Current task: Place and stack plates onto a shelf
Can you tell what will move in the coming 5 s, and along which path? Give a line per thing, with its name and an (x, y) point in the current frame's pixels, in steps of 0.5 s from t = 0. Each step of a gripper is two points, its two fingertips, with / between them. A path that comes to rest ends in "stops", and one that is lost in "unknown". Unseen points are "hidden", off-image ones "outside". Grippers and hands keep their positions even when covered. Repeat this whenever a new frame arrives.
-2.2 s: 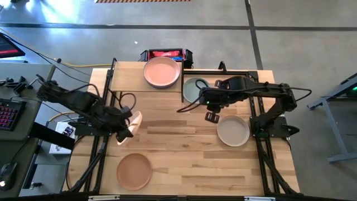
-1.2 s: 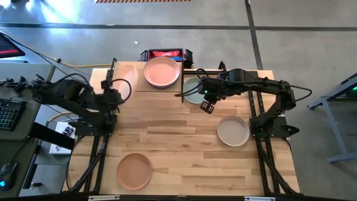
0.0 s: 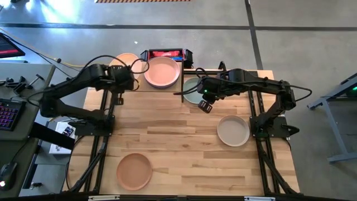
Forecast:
pale peach plate: (125, 69) (125, 68) (127, 68) (128, 72) (129, 73) stops
robot's left gripper: (123, 86)/(123, 86) (124, 84)/(124, 84) (123, 83)/(123, 83) (127, 86)/(127, 86) (131, 86)/(131, 86) (131, 86)/(131, 87) (127, 87)/(128, 90) (126, 86)/(127, 89) (129, 91)/(130, 94) (141, 97)/(142, 100) (142, 103)/(142, 106)
robot's right gripper: (205, 96)/(206, 94) (205, 96)/(206, 94) (205, 96)/(206, 94) (205, 96)/(206, 94) (205, 96)/(206, 94) (205, 96)/(206, 94) (205, 97)/(207, 94) (209, 100)/(211, 98) (209, 113)/(211, 110) (208, 127)/(210, 125) (208, 137)/(210, 135)

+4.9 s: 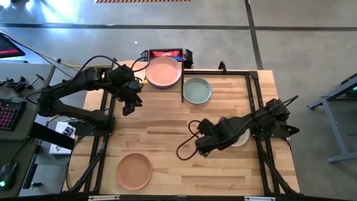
beige plate: (233, 131) (233, 131) (233, 131) (233, 131) (233, 131) (234, 131) (233, 133) (217, 131) (201, 129) (191, 124) (187, 118)
robot's right gripper: (207, 137)/(209, 135) (207, 128)/(209, 126) (224, 124)/(227, 123) (218, 136)/(220, 135) (219, 140)/(221, 139) (220, 142)/(222, 141) (220, 141)/(220, 141) (206, 142)/(206, 142) (199, 140)/(199, 140) (195, 134)/(195, 134) (196, 130)/(196, 130)

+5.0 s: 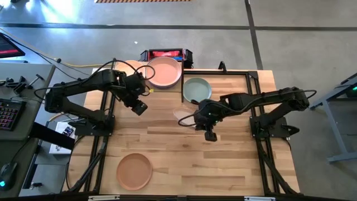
beige plate: (187, 118) (181, 118) (178, 123) (178, 124) (178, 122) (178, 121) (177, 120) (174, 119) (160, 102) (143, 77) (131, 68)
robot's left gripper: (139, 109)/(141, 111) (140, 112)/(144, 113) (153, 114)/(156, 114) (160, 116)/(163, 116) (160, 120)/(163, 121) (161, 121)/(162, 121) (161, 120)/(162, 120) (159, 116)/(160, 116) (145, 100)/(145, 100) (128, 78)/(128, 78) (113, 75)/(113, 75)
robot's right gripper: (196, 130)/(196, 130) (195, 129)/(195, 129) (193, 133)/(193, 133) (193, 134)/(193, 134) (192, 132)/(192, 132) (192, 131)/(192, 131) (192, 129)/(191, 128) (195, 126)/(192, 121) (200, 121)/(197, 116) (201, 118)/(199, 113) (201, 117)/(200, 112)

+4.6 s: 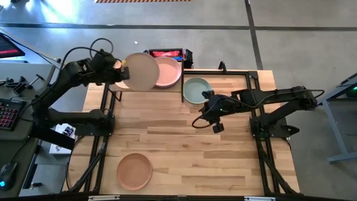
beige plate: (140, 71) (129, 68) (128, 70) (129, 72) (130, 74) stops
robot's left gripper: (124, 76)/(124, 76) (112, 74)/(113, 74) (111, 76)/(111, 76) (113, 77)/(114, 77) (112, 77)/(114, 76) (115, 79)/(118, 78) (121, 87)/(123, 87) (132, 97)/(134, 98) (135, 108)/(137, 109) (139, 115)/(141, 116) (142, 117)/(144, 119)
robot's right gripper: (201, 117)/(199, 112) (201, 117)/(200, 112) (201, 118)/(200, 113) (201, 118)/(200, 113) (202, 118)/(201, 113) (202, 118)/(201, 113) (204, 117)/(204, 112) (200, 107)/(199, 103) (199, 107)/(199, 103) (201, 106)/(201, 102) (202, 105)/(202, 104)

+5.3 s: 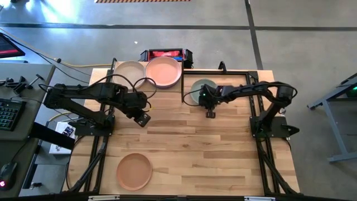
green plate: (204, 92) (202, 104) (191, 112) (182, 116) (180, 119) stops
robot's left gripper: (143, 117)/(144, 119) (142, 117)/(145, 119) (143, 112)/(145, 112) (147, 110)/(149, 111) (156, 116)/(158, 116) (160, 117)/(162, 118) (161, 118)/(164, 118) (161, 116)/(163, 117) stops
robot's right gripper: (204, 106)/(204, 106) (206, 116)/(206, 116) (201, 125)/(201, 125) (193, 129)/(193, 129) (193, 131)/(193, 131) (191, 133)/(191, 133) (190, 132)/(190, 132) (190, 131)/(190, 131) (189, 131)/(189, 131) stops

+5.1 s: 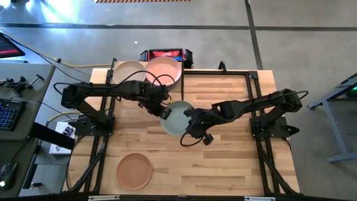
green plate: (177, 118) (170, 124) (156, 111) (140, 88) (128, 70) (128, 71) (129, 72) stops
robot's left gripper: (162, 115)/(162, 115) (155, 114)/(155, 114) (140, 104)/(140, 104) (120, 84)/(120, 84) (108, 73)/(108, 73) (109, 73)/(109, 73) (111, 73)/(111, 73) (112, 75)/(114, 75) (111, 80)/(115, 80) (116, 85)/(120, 85) (113, 90)/(117, 90)
robot's right gripper: (188, 131)/(187, 129) (193, 127)/(191, 123) (196, 124)/(194, 120) (195, 124)/(194, 120) (197, 125)/(195, 121) stops

